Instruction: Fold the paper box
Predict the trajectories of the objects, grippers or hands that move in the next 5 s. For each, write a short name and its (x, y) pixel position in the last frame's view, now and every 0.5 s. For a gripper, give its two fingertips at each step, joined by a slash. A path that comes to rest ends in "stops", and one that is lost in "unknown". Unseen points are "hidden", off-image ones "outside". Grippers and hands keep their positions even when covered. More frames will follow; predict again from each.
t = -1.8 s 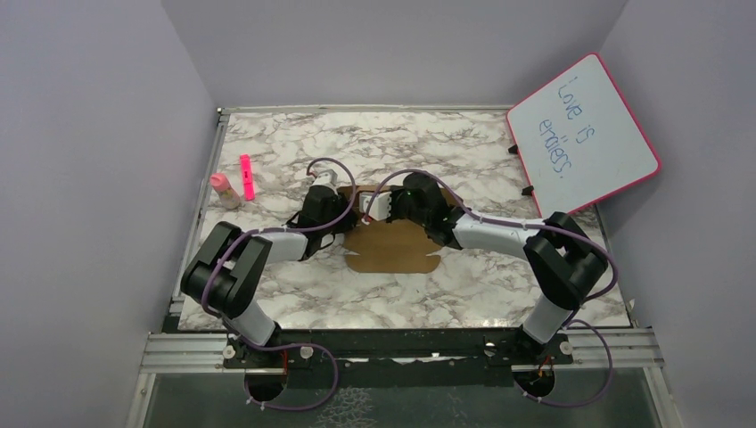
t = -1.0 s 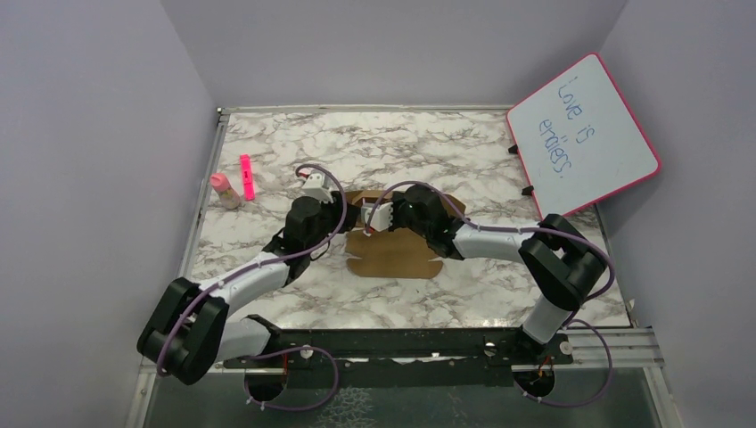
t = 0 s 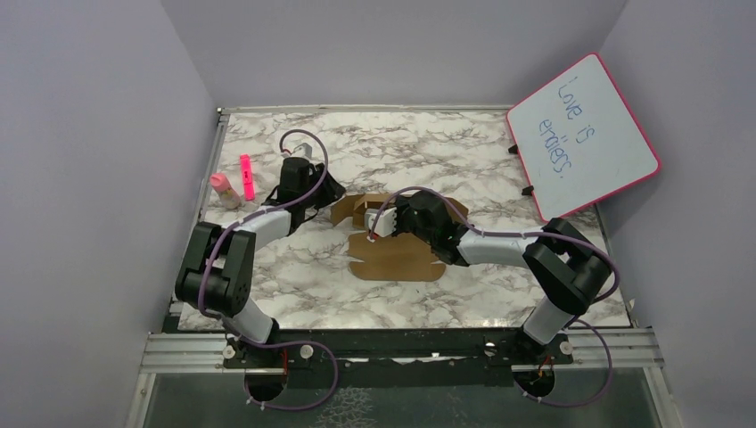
robot's left gripper: (335, 192)/(343, 188) (352, 204)/(355, 203) (359, 214)/(364, 213) (357, 220)/(363, 220) (357, 221)/(368, 223) (353, 224)/(368, 228) (361, 217)/(376, 223) (365, 214)/(376, 218) (363, 218)/(368, 219) (361, 217)/(364, 218) (357, 215)/(358, 215)
robot's right gripper: (395, 198)/(395, 197) (398, 196)/(398, 195) (400, 198)/(400, 197) (398, 208)/(398, 207) (398, 208)/(398, 207) (397, 208)/(397, 208) (397, 209)/(397, 209) (396, 209)/(396, 208) (393, 208)/(393, 208) stops

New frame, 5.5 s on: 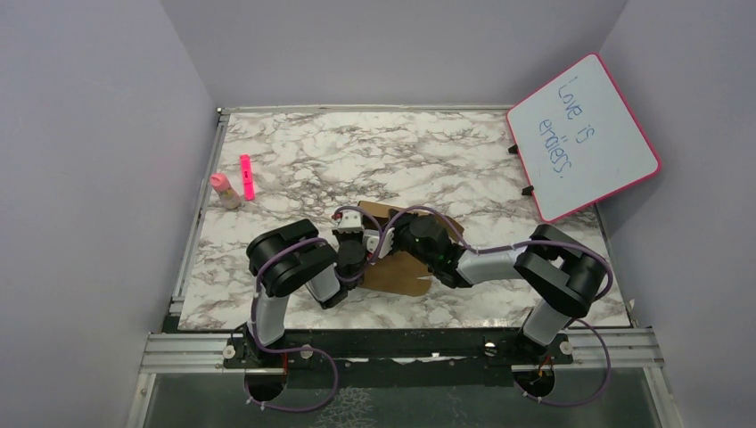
brown cardboard box: (397, 246) (396, 248) (392, 249) (388, 251) (385, 252) (383, 253) (382, 253) (382, 253) (382, 253) (378, 251) (375, 248)
robot's left gripper: (356, 215)/(356, 215) (348, 221)/(353, 221) (330, 233)/(348, 233) (323, 234)/(352, 237) (320, 226)/(350, 225) (311, 217)/(341, 212) (320, 210)/(348, 203) (331, 219)/(356, 212) (339, 216)/(359, 210) (344, 219)/(359, 214) (337, 223)/(352, 218)
robot's right gripper: (388, 212)/(388, 211) (386, 216)/(386, 214) (386, 219)/(387, 214) (386, 219)/(388, 210) (385, 220)/(389, 207) (384, 242)/(390, 209) (384, 220)/(407, 189) (399, 214)/(432, 208) (414, 212)/(434, 216) (407, 215)/(418, 218) (394, 206)/(403, 208)

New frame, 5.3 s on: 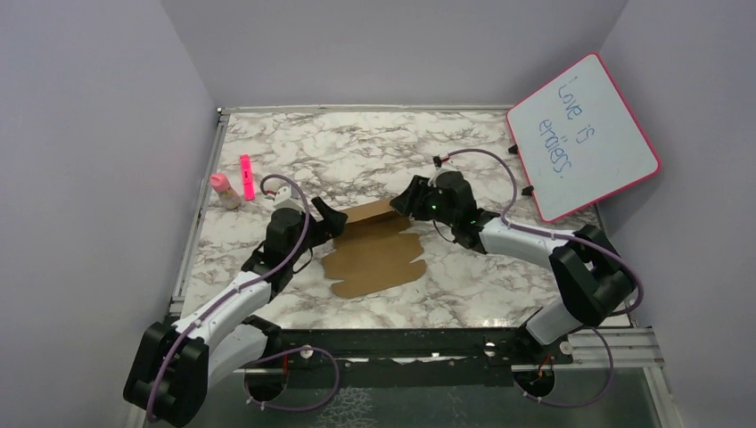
robot's left gripper: (322, 223)/(345, 214) (315, 201)/(344, 194) (356, 182)/(385, 187) (366, 196)/(392, 206) (367, 204)/(390, 213) (370, 206)/(391, 214) (370, 207)/(391, 215) (367, 204)/(389, 213) (363, 198)/(385, 207) (358, 194)/(381, 203) (361, 200)/(383, 209)
robot's right gripper: (393, 200)/(406, 202) (410, 211)/(423, 213) (409, 217)/(419, 218) (407, 221)/(413, 222) (405, 220)/(406, 220) (400, 224)/(401, 223) (391, 224)/(397, 220) (400, 212)/(411, 203) (411, 196)/(423, 185) (402, 194)/(409, 181) (396, 200)/(399, 189)

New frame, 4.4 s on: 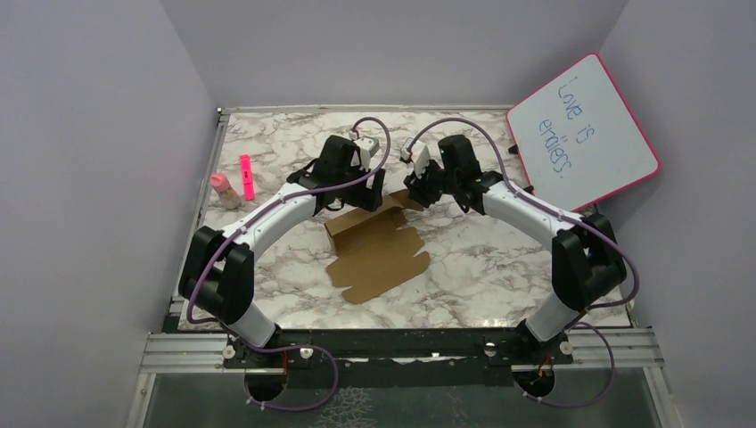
brown cardboard box: (376, 247) (376, 247) (371, 247) (365, 247) (358, 240) (356, 236) (355, 236) (354, 234) (352, 232) (350, 231) (348, 227)
robot's left gripper: (358, 193)/(381, 202) (360, 198)/(383, 207) (361, 203)/(383, 211) (364, 204)/(385, 212) (350, 187)/(378, 197) (355, 210)/(377, 213) (369, 208)/(392, 214) (367, 209)/(391, 218) (367, 207)/(386, 214) (368, 211)/(383, 215) (363, 213)/(378, 217)
robot's right gripper: (408, 196)/(416, 183) (394, 195)/(397, 183) (398, 202)/(399, 199) (403, 209)/(403, 209) (404, 216)/(404, 215) (404, 217)/(404, 216) (403, 217)/(403, 217) (403, 217)/(403, 217) stops

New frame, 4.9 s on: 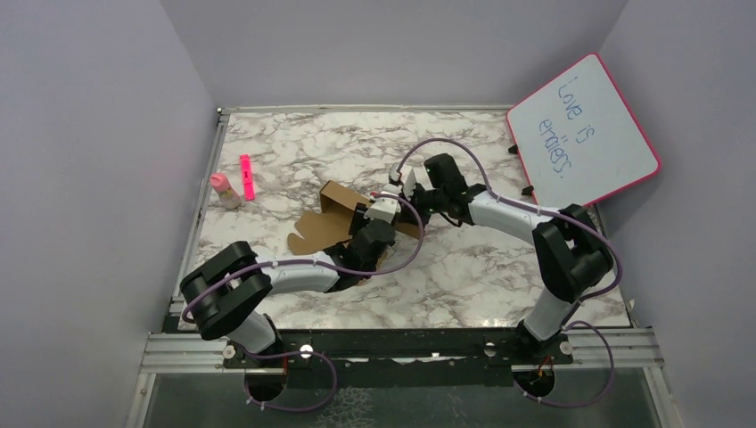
robot's left gripper: (364, 213)/(380, 217) (361, 214)/(373, 217) (349, 219)/(373, 226) (346, 238)/(375, 248) (354, 235)/(383, 245) (353, 225)/(379, 232) (349, 224)/(373, 228) (355, 227)/(377, 230) (365, 226)/(385, 229) (367, 229)/(386, 232) (354, 238)/(365, 239)

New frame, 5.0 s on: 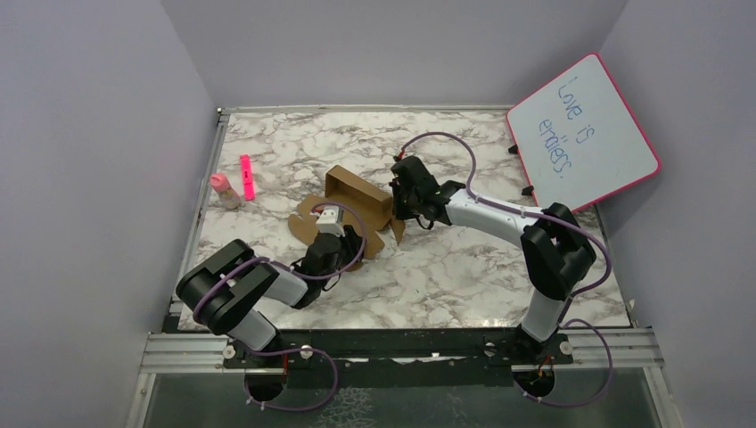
brown cardboard box: (345, 216) (346, 209) (347, 202) (350, 194) (358, 183) (358, 184) (359, 186) (358, 209) (360, 218) (360, 221) (359, 224)
robot's left gripper: (354, 238)/(365, 239) (375, 239)/(383, 239) (385, 237)/(393, 237) (369, 231)/(380, 230) (323, 210)/(339, 204) (325, 189)/(341, 184) (334, 199)/(345, 196) (357, 231)/(366, 228) (373, 242)/(382, 240) (381, 246)/(390, 244) (381, 247)/(391, 245)
robot's right gripper: (395, 212)/(396, 211) (396, 209)/(397, 209) (398, 206)/(399, 206) (399, 203)/(399, 203) (398, 202)/(399, 202) (396, 202)/(405, 201) (401, 209)/(405, 208) (404, 202)/(407, 202) (402, 188)/(405, 187) (391, 190)/(393, 190) (393, 202)/(397, 201)

